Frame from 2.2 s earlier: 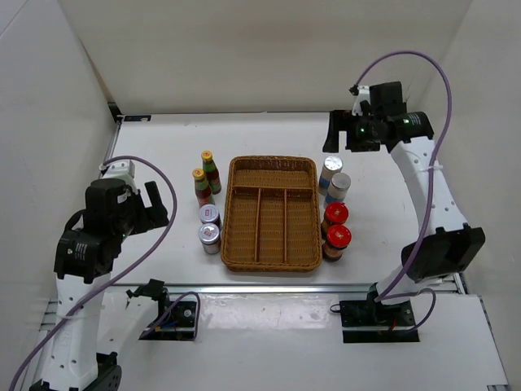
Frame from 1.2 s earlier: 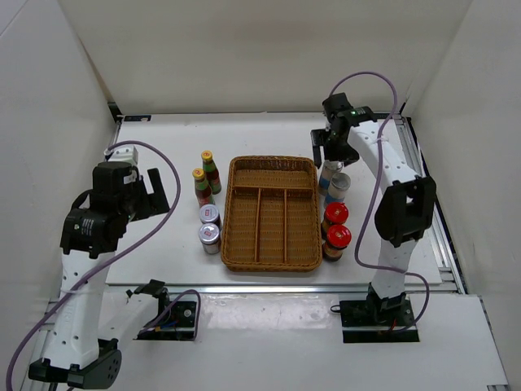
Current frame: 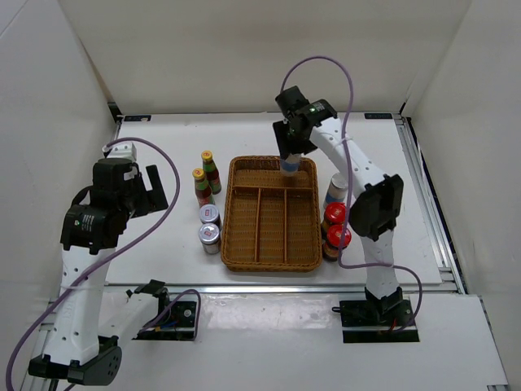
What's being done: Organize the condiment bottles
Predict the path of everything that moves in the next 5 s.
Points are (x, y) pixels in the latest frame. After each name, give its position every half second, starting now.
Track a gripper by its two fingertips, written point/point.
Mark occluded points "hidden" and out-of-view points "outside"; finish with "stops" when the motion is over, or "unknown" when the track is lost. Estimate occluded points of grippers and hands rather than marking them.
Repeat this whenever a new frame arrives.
silver-lidded shaker with blue label: (336, 191) (336, 191) (336, 191) (336, 191) (341, 177) (316, 141) (267, 133) (256, 162) (256, 166) stops
robot's right gripper: (286, 157)/(304, 152) (284, 161)/(310, 155) (315, 147)/(347, 145) (330, 183)/(359, 184) (331, 189)/(350, 191) (328, 122)/(348, 124) (250, 149)/(266, 142) (251, 162)/(267, 155) (247, 172)/(271, 163) (272, 111)/(305, 105) (327, 184)/(359, 184)

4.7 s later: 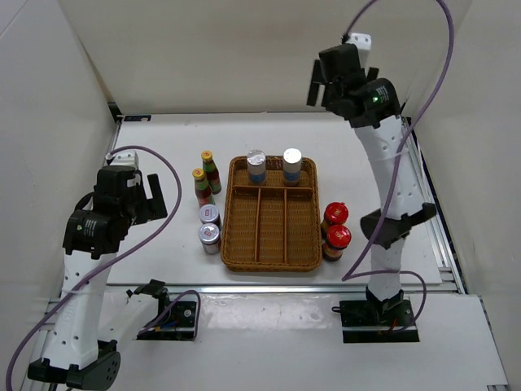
red-lidded sauce jar: (334, 220) (334, 220) (334, 220) (342, 205) (319, 202) (305, 203) stops
red-lidded sauce jar: (336, 243) (336, 243) (336, 243) (336, 243) (336, 243) (336, 243) (336, 243) (336, 243) (336, 243) (339, 241) (316, 230)
robot's right gripper: (318, 97)/(352, 102) (330, 207)/(361, 209) (323, 222)/(350, 225) (332, 205)/(354, 207) (301, 196)/(323, 192) (295, 207)/(315, 202) (292, 206)/(319, 202) (318, 208)/(349, 205) (325, 245)/(355, 245) (329, 245)/(351, 246) (315, 221)/(338, 219)

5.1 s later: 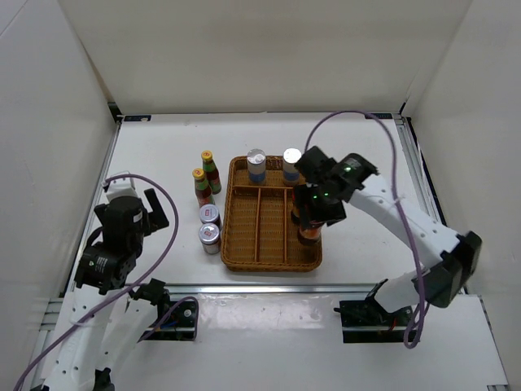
yellow-capped sauce bottle: (203, 190) (203, 190) (203, 190) (203, 190) (203, 190) (202, 190) (199, 188) (195, 169) (234, 166) (266, 187) (274, 196)
robot's left gripper: (127, 219)/(158, 209) (130, 218)/(161, 209) (135, 203)/(166, 193) (170, 178)/(197, 170) (183, 176)/(206, 170) (188, 179)/(204, 176) (189, 178)/(201, 176) (176, 154)/(188, 153) (225, 145)/(237, 145) (266, 176)/(277, 179) (260, 175)/(286, 179)
robot's right gripper: (304, 227)/(326, 223) (294, 239)/(315, 233) (292, 240)/(320, 231) (291, 215)/(320, 206) (297, 214)/(326, 205) (305, 217)/(333, 210) (309, 231)/(337, 224) (317, 229)/(347, 226) (327, 234)/(357, 233) stops

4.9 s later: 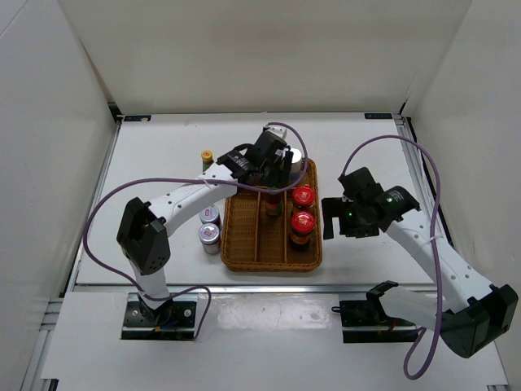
yellow-capped sauce bottle: (211, 173) (211, 173) (211, 173) (210, 172) (222, 140) (240, 208) (264, 217) (269, 227) stops
robot's left gripper: (261, 176)/(284, 181) (223, 129)/(254, 130) (199, 154)/(225, 150) (202, 154)/(212, 152) (214, 119)/(226, 119) (240, 175)/(252, 178) (267, 186)/(279, 190) (273, 200)/(284, 203) (266, 188)/(294, 198) (192, 172)/(223, 169) (203, 204)/(229, 201)
robot's right gripper: (325, 236)/(355, 235) (324, 237)/(354, 236) (318, 242)/(346, 239) (315, 245)/(342, 241) stops

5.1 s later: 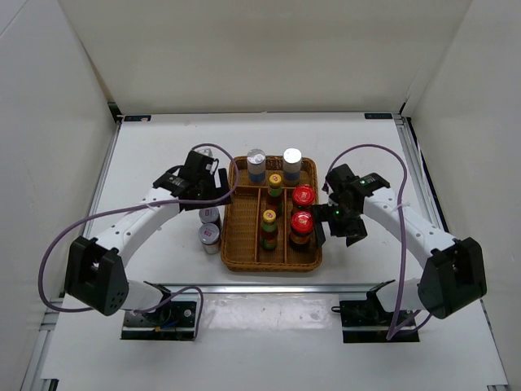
small dark jar with white lid: (211, 218) (211, 218) (211, 218) (211, 216) (209, 203) (231, 179) (240, 198) (243, 201) stops
small pale jar with white lid: (210, 239) (210, 239) (210, 239) (210, 239) (210, 239) (210, 239) (210, 239) (210, 239) (210, 239) (210, 239) (208, 222)
robot's left gripper: (203, 205)/(229, 201) (205, 206)/(230, 201) (190, 194)/(217, 189) (195, 221)/(221, 216) (199, 209)/(219, 206) (220, 177)/(241, 174) (232, 197)/(252, 195) (218, 185)/(245, 182) (192, 247)/(218, 243) (199, 243)/(225, 239) (197, 228)/(218, 225)

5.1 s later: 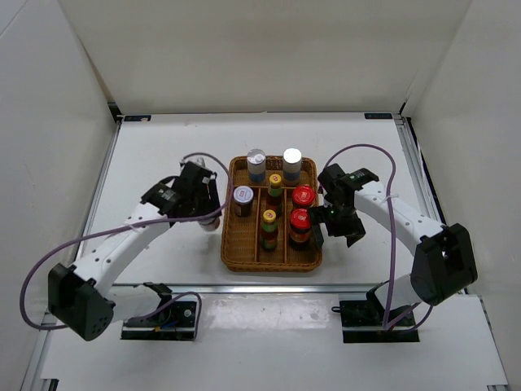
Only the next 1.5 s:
small pale jar with white lid: (208, 218) (232, 212) (240, 224) (244, 231)
robot's left gripper: (197, 215)/(218, 212) (222, 207)/(243, 205) (232, 227)/(258, 227) (227, 200)/(256, 197)
robot's right gripper: (318, 249)/(346, 245) (317, 250)/(345, 246) (320, 250)/(348, 246) (332, 220)/(363, 218)

